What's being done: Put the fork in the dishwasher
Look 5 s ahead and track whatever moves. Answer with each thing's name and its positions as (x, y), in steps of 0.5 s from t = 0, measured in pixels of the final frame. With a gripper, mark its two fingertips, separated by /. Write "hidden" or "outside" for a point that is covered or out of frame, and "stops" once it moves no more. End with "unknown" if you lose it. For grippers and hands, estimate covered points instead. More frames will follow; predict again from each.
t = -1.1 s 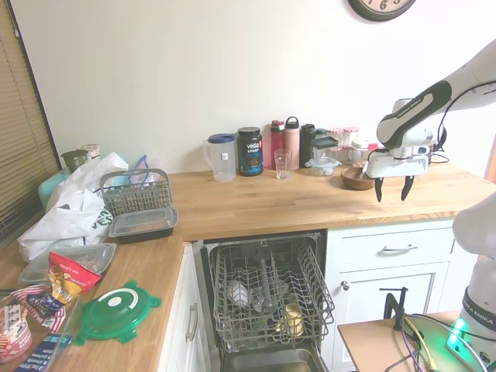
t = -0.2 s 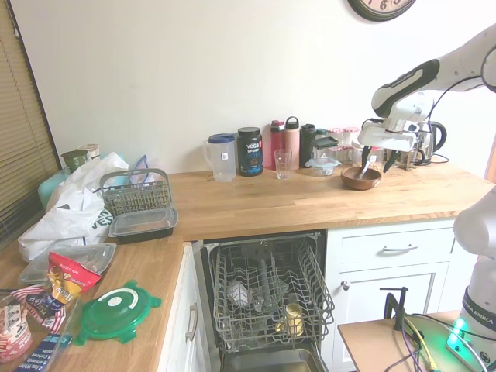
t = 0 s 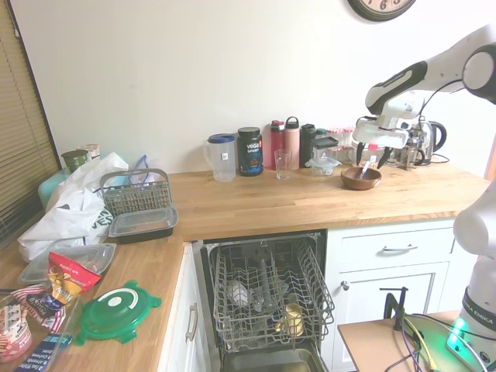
silver fork: (363, 173) (363, 173) (363, 173) (363, 173) (362, 173) (360, 173) (359, 163) (347, 160) (315, 199) (293, 242) (279, 267)
gripper: (378, 167)/(359, 164) (373, 171)/(354, 168) (375, 171)/(357, 168) (371, 176)/(356, 174) (365, 178)/(356, 177) (360, 175)/(359, 175) (357, 167)/(357, 167) (354, 138)/(354, 138) (314, 199)/(314, 199) (292, 248)/(292, 248) (281, 265)/(281, 265)

